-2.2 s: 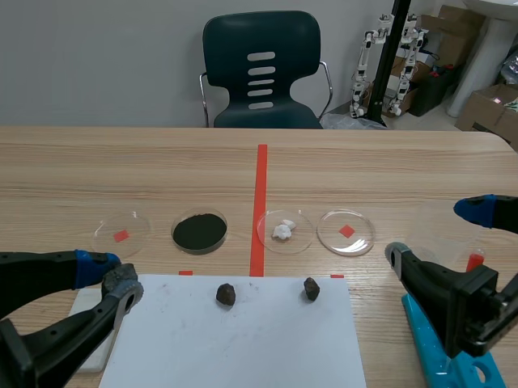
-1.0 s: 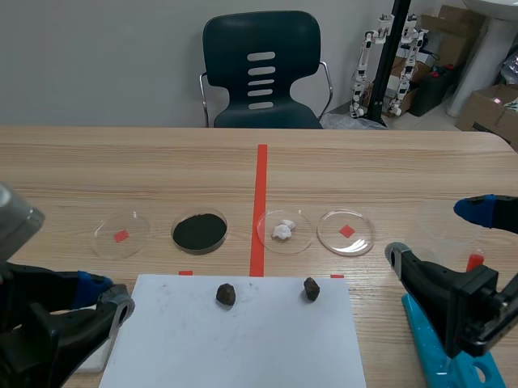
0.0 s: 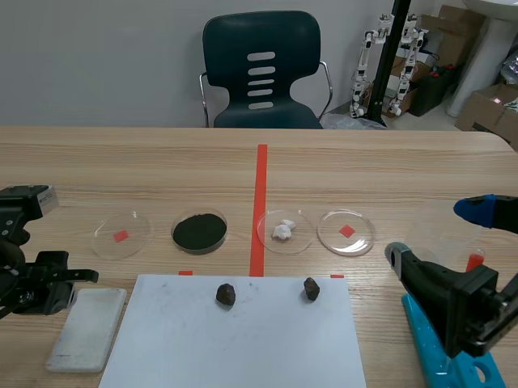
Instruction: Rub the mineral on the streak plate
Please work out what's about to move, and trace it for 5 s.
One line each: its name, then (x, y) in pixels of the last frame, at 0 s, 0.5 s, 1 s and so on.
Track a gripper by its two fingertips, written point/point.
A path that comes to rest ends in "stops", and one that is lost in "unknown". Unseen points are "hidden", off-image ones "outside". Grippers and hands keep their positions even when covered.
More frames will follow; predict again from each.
dark grey mineral rock: (62, 297) (74, 298) (89, 295) (93, 294) (95, 297) (111, 296) (115, 296) (106, 297) (90, 299) (85, 300) (80, 300)
robot's left gripper: (52, 299)/(64, 298) (62, 295)/(74, 294) (80, 295)/(91, 293) (83, 296)/(94, 294) (89, 299)/(99, 297) (115, 293)/(125, 291) (79, 298)/(90, 297) (98, 297)/(108, 295) (79, 301)/(90, 300) (83, 299)/(94, 297) (89, 301)/(100, 300)

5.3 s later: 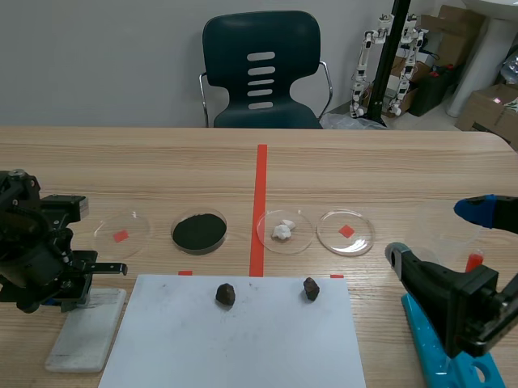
dark grey mineral rock: (78, 301) (112, 301) (85, 299) hidden hidden hidden (116, 242) (112, 245) stops
robot's left gripper: (64, 300)/(75, 299) (113, 299)/(123, 296) (100, 300)/(110, 298) (4, 309)/(18, 309) (0, 285)/(14, 285) (37, 274)/(50, 274) (99, 250)/(112, 253) (101, 249)/(115, 252) stops

